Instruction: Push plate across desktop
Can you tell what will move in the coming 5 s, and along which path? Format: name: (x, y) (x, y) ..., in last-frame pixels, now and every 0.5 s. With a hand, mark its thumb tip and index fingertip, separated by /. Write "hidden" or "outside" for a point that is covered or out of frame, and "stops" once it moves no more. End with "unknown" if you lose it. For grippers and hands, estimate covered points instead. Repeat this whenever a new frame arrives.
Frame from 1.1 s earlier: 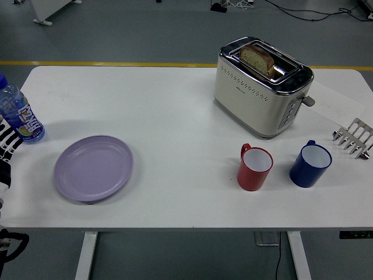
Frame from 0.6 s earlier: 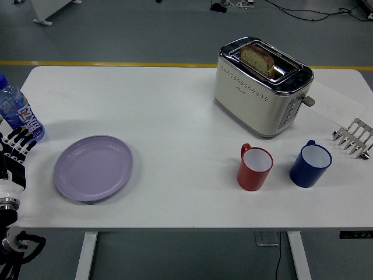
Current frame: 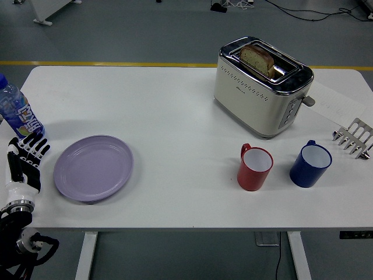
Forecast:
purple plate: (93, 169) (93, 169) (95, 169) (102, 166) (117, 166) (132, 169) (153, 174) (170, 180) (180, 183) stops
black and white robot hand: (12, 148)/(36, 132) (18, 149)/(42, 134) (29, 148)/(52, 133) (38, 147)/(61, 132) (56, 144)/(78, 131) (73, 143)/(97, 131) (97, 143)/(121, 134) (117, 142)/(142, 135) (127, 142)/(152, 135) (122, 140)/(147, 132) (83, 127)/(108, 118)

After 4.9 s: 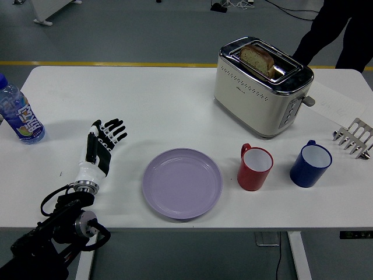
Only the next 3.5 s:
black and white robot hand: (93, 129)/(118, 120) (41, 121)/(69, 111) (7, 128)/(30, 122) (0, 133)/(6, 124) (0, 137)/(5, 126) (0, 137)/(6, 127) (0, 133)/(8, 123) (0, 131)/(13, 121)

